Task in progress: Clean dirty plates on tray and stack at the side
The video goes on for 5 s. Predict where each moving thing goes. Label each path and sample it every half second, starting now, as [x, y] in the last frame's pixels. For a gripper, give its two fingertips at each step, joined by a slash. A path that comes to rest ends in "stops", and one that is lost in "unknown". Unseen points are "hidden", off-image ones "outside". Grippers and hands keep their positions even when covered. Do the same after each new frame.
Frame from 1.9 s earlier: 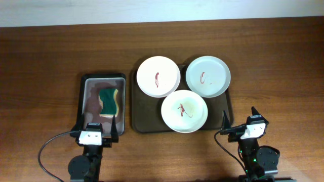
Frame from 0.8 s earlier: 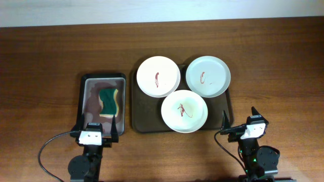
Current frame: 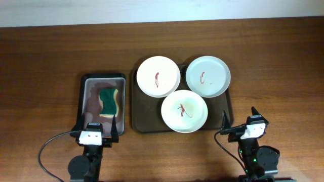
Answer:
green and yellow sponge: [109, 102] [109, 102] [109, 102] [109, 102] [109, 103] [109, 104] [109, 104] [110, 105] [112, 107] [112, 107] [105, 86]
cream-white plate: [184, 111] [184, 111] [184, 111] [184, 111] [184, 111] [184, 111] [184, 111] [184, 111] [184, 111] [180, 115] [179, 116]
robot's left gripper: [86, 115]/[114, 116] [87, 118]/[114, 119] [86, 112]/[113, 113] [90, 97]/[116, 96] [103, 108]/[119, 106] [99, 107]/[119, 104] [102, 105]/[116, 103] [111, 110]/[111, 110] [114, 109]/[114, 109] [114, 109]/[114, 109] [102, 82]/[102, 82]
robot's right gripper: [225, 112]/[251, 108] [222, 114]/[248, 110] [220, 108]/[245, 105] [214, 104]/[237, 102] [213, 104]/[237, 102] [213, 104]/[237, 102] [213, 105]/[237, 102] [212, 103]/[236, 101] [204, 112]/[214, 112] [201, 115]/[201, 115] [201, 115]/[201, 115]

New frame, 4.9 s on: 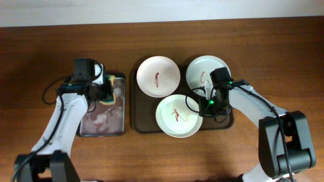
green and yellow sponge: [107, 90] [96, 68] [104, 77] [111, 86] [118, 96] [142, 102] [165, 109] [181, 112] [185, 110] [173, 109] [151, 108]
robot's left gripper: [106, 89]/[106, 89] [96, 75]/[96, 75] [107, 102]/[107, 102] [124, 107]/[124, 107] [120, 97]/[120, 97] [154, 95]/[154, 95] [184, 112]/[184, 112] [171, 116]/[171, 116] [181, 108]/[181, 108] [181, 116]/[181, 116] [164, 109]/[164, 109]

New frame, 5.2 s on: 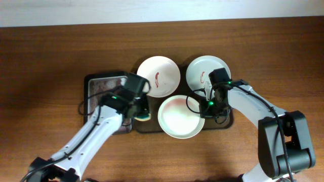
green and yellow sponge: [142, 108] [117, 106] [113, 106] [114, 108] [115, 109] [115, 109] [115, 109] [115, 108] [116, 106] [117, 104] [111, 93]
cream-white plate: [181, 117] [189, 104] [190, 94] [190, 84] [199, 80] [224, 85] [248, 90] [263, 93] stops
pale pink plate: [158, 76] [158, 76] [158, 76] [158, 76] [158, 76] [158, 76] [158, 76] [160, 80] [163, 90] [165, 100] [166, 103]
robot's left gripper: [143, 108]/[143, 108] [113, 104]/[113, 104] [116, 110]/[116, 110] [116, 110]/[117, 110] [116, 110]/[116, 110] [116, 110]/[116, 110] [116, 110]/[117, 110] [116, 110]/[117, 110] [116, 110]/[117, 110] [117, 101]/[117, 100] [112, 96]/[112, 96]
robot's right gripper: [202, 117]/[203, 117] [209, 106]/[209, 106] [209, 86]/[209, 86] [200, 78]/[201, 78] [245, 80]/[245, 80] [279, 100]/[284, 106] [214, 64]/[228, 65] [172, 70]/[185, 66] [182, 89]/[182, 89] [187, 97]/[187, 97] [188, 98]/[188, 98]

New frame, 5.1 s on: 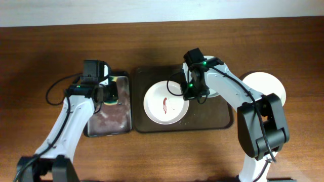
green and yellow sponge: [110, 91] [94, 73] [100, 77] [126, 87] [149, 97] [154, 96] [158, 96] [156, 98] [154, 100] stops
robot's left gripper: [109, 92]/[109, 92] [96, 79]/[96, 79] [97, 80]/[97, 80] [138, 96]/[138, 96] [149, 98]/[149, 98] [149, 97]/[149, 97] [158, 97]/[158, 97] [172, 103]/[172, 103] [161, 106]/[161, 106] [164, 97]/[164, 97] [169, 107]/[169, 107]
robot's right gripper: [188, 98]/[188, 98] [188, 98]/[188, 98] [187, 98]/[188, 98] [185, 101]/[186, 101] [190, 94]/[194, 94] [187, 103]/[192, 104] [185, 104]/[191, 105] [185, 104]/[190, 105] [185, 106]/[190, 107] [188, 108]/[193, 109] [188, 108]/[193, 109]

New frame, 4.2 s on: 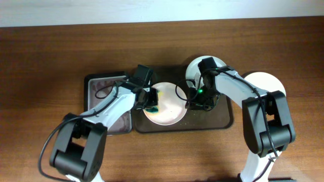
green and yellow sponge: [152, 101] [152, 99] [152, 97] [152, 96] [152, 98] [152, 100] [129, 96] [118, 104] [118, 110] stops
pale pink plate: [166, 104] [166, 103] [166, 103] [166, 103] [166, 104] [166, 104] [166, 104] [167, 106] [181, 99] [188, 90] [188, 89]
robot's left gripper: [153, 103]/[153, 103] [173, 104]/[173, 104] [155, 104]/[155, 104] [146, 89]/[146, 89] [157, 94]/[157, 94] [149, 100]/[149, 100] [127, 94]/[127, 94] [116, 108]/[116, 108] [113, 110]/[125, 108] [108, 107]/[123, 104] [112, 106]/[121, 104]
robot's right gripper: [187, 108]/[193, 109] [188, 108]/[193, 109] [188, 108]/[193, 109] [188, 108]/[193, 109] [188, 108]/[194, 109] [188, 108]/[194, 109] [186, 104]/[194, 105] [188, 108]/[188, 108] [203, 96]/[204, 96] [208, 84]/[208, 84] [207, 83]/[207, 83]

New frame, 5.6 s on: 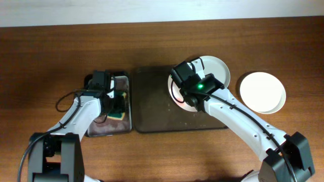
pale pink plate: [189, 89] [189, 89] [189, 89] [189, 90] [191, 87] [181, 79] [189, 74] [261, 72] [264, 94] stops
robot's left gripper: [107, 110]/[123, 107] [116, 112]/[116, 112] [107, 104]/[124, 102] [114, 104]/[117, 104] [104, 101]/[124, 98] [101, 104]/[125, 100] stops
robot's right gripper: [208, 83]/[208, 83] [208, 83]/[208, 83] [208, 83]/[208, 83] [208, 83]/[208, 83] [208, 83]/[208, 83] [204, 76]/[204, 76] [215, 75]/[215, 75] [282, 87]/[282, 87] [275, 89]/[292, 108] [234, 66]/[250, 70] [226, 74]/[233, 75]

